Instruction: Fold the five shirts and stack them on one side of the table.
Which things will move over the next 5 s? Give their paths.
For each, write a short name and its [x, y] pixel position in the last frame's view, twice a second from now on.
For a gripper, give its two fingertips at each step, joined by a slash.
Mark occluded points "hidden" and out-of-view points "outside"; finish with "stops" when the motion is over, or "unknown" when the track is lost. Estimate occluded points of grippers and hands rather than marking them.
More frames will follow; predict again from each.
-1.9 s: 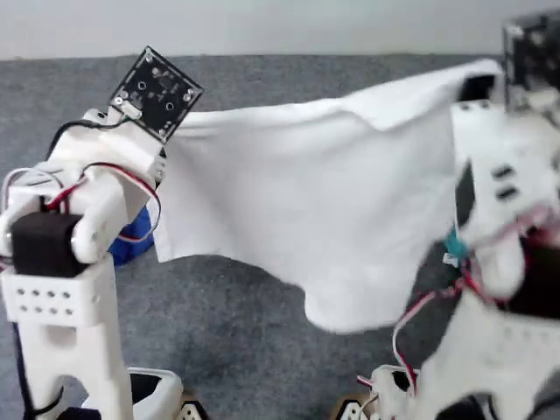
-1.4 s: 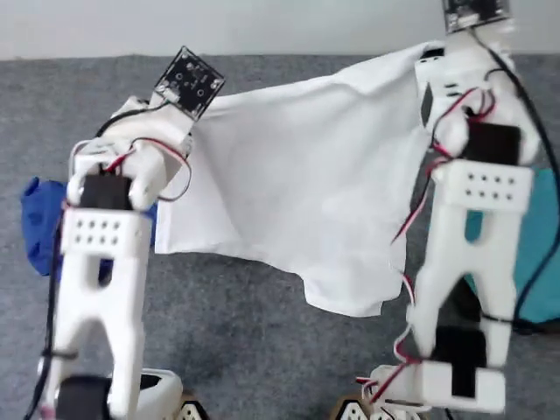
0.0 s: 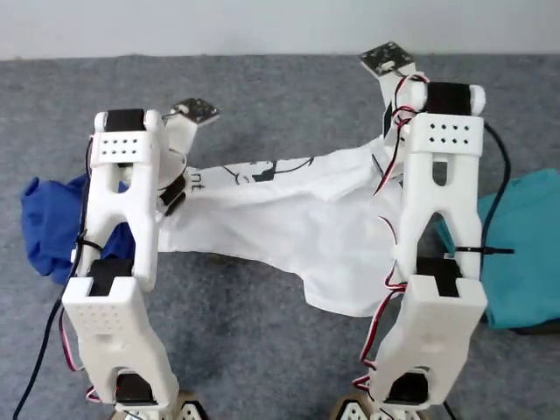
white printed T-shirt: [302, 219] [302, 228] [301, 231] [300, 232] [299, 233] [297, 234] [294, 234] [291, 235] [292, 235] [301, 233] [321, 228]
left gripper: [164, 215]/[168, 213] [162, 224]/[166, 222] [162, 224]/[166, 222] [162, 234]/[166, 234] [162, 238]/[166, 238] [162, 248]/[167, 247] [156, 247]/[170, 247] [152, 222]/[174, 217] [152, 222]/[174, 217] [152, 222]/[174, 217] [153, 213]/[174, 207]
right gripper: [398, 178]/[405, 177] [386, 243]/[393, 242] [379, 276]/[386, 276] [390, 285]/[397, 284] [389, 294]/[396, 294] [390, 298]/[397, 297] [388, 291]/[408, 287] [393, 245]/[415, 239] [388, 253]/[405, 249] [405, 251]/[411, 250] [425, 248]/[434, 247]

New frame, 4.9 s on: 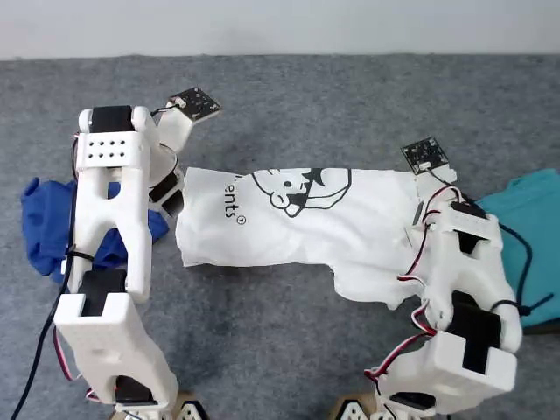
white printed T-shirt: [321, 228] [321, 228] [321, 228] [321, 228] [321, 228] [318, 226] [299, 222] [298, 222] [298, 222] [302, 223] [303, 221]
left gripper: [152, 222]/[174, 216] [156, 175]/[174, 172] [175, 177]/[192, 173] [183, 183]/[200, 181] [188, 192]/[205, 194] [194, 189]/[200, 189] [173, 186]/[178, 186] [174, 186]/[179, 186] [175, 186]/[180, 186] [178, 186]/[183, 186] [179, 171]/[185, 171]
right gripper: [425, 249]/[431, 248] [423, 247]/[444, 244] [417, 249]/[439, 245] [415, 256]/[438, 251] [414, 260]/[437, 255] [414, 260]/[437, 255] [414, 260]/[437, 255] [394, 232]/[412, 228] [375, 203]/[387, 201] [387, 197]/[395, 196] [397, 201]/[403, 200]

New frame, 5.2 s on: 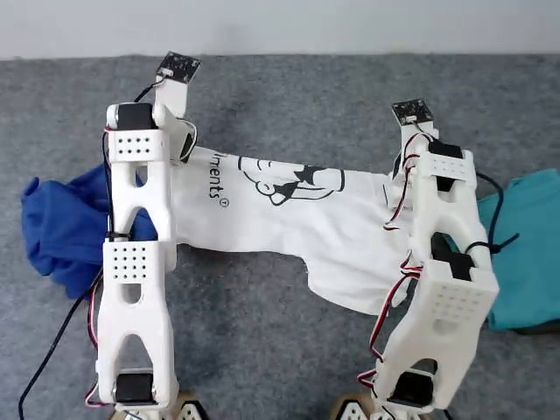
left gripper: [179, 162]/[185, 162] [180, 182]/[187, 182] [178, 193]/[196, 194] [168, 186]/[196, 185] [156, 176]/[186, 171] [156, 175]/[186, 168] [160, 182]/[190, 177] [163, 177]/[185, 171] [158, 161]/[180, 152] [155, 158]/[178, 149] [170, 166]/[195, 161]
right gripper: [398, 204]/[404, 203] [398, 204]/[404, 204] [398, 205]/[404, 204] [398, 205]/[404, 204] [398, 205]/[404, 204] [398, 205]/[404, 204] [398, 205]/[404, 204] [398, 205]/[404, 204] [396, 206]/[402, 205] [400, 186]/[406, 185] [398, 185]/[410, 184]

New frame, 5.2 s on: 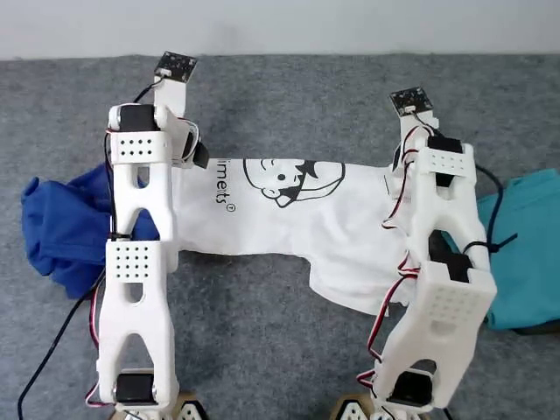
left gripper: [179, 171]/[207, 168] [177, 199]/[206, 199] [169, 230]/[199, 232] [162, 250]/[188, 253] [166, 249]/[187, 253] [171, 252]/[187, 256] [175, 254]/[188, 260] [200, 260]/[210, 267] [208, 263]/[218, 269] stops
right gripper: [396, 192]/[410, 191] [428, 205]/[445, 204] [436, 238]/[455, 237] [421, 279]/[441, 278] [419, 289]/[439, 287] [412, 302]/[432, 300] [405, 316]/[424, 312] [384, 324]/[402, 319] [381, 320]/[391, 316] [383, 302]/[390, 299] [383, 280]/[389, 278]

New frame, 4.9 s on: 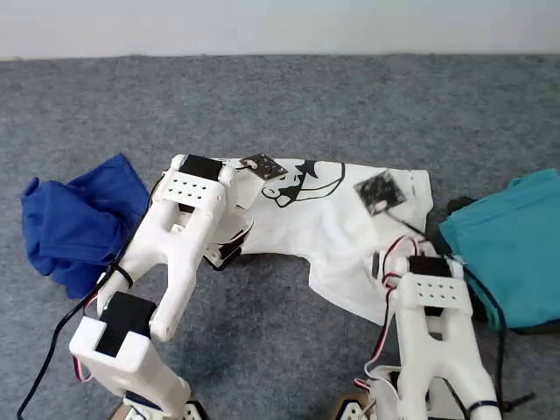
left gripper: [208, 263]/[218, 270] [206, 267]/[215, 274] [206, 267]/[215, 274] [205, 270]/[214, 277] [203, 275]/[213, 282] [203, 276]/[213, 283] [202, 278]/[212, 286] stops
right gripper: [385, 284]/[391, 282] [374, 263]/[381, 261] [372, 244]/[378, 242] [370, 235]/[384, 233] [372, 253]/[389, 249] [338, 268]/[356, 262] [327, 265]/[346, 259] [324, 258]/[343, 251] [329, 267]/[349, 260] [350, 302]/[368, 294] [362, 326]/[379, 318]

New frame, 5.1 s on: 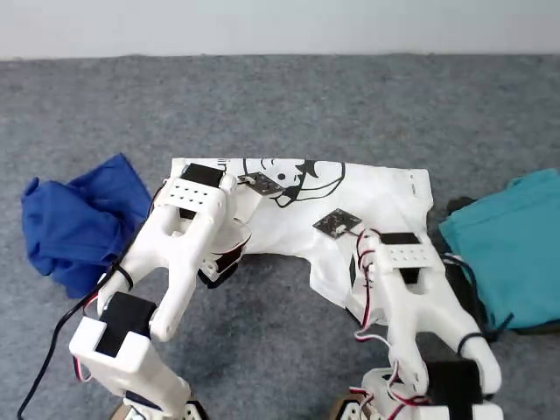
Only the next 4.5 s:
white printed T-shirt: [305, 223] [304, 222] [302, 218] [299, 214] [297, 210] stops
left gripper: [201, 280]/[211, 288] [200, 285]/[209, 293] [200, 285]/[209, 293] [200, 285]/[209, 293] [200, 285]/[209, 293] [200, 285]/[209, 293] [200, 285]/[209, 293] [191, 280]/[202, 288] [157, 259]/[180, 266] [148, 256]/[174, 263]
right gripper: [363, 329]/[381, 321] [368, 323]/[376, 318] [367, 301]/[374, 297] [366, 278]/[372, 275] [363, 253]/[370, 250] [359, 229]/[367, 226] [352, 219]/[370, 213] [374, 234]/[393, 230] [386, 239]/[404, 236] [387, 247]/[405, 243]

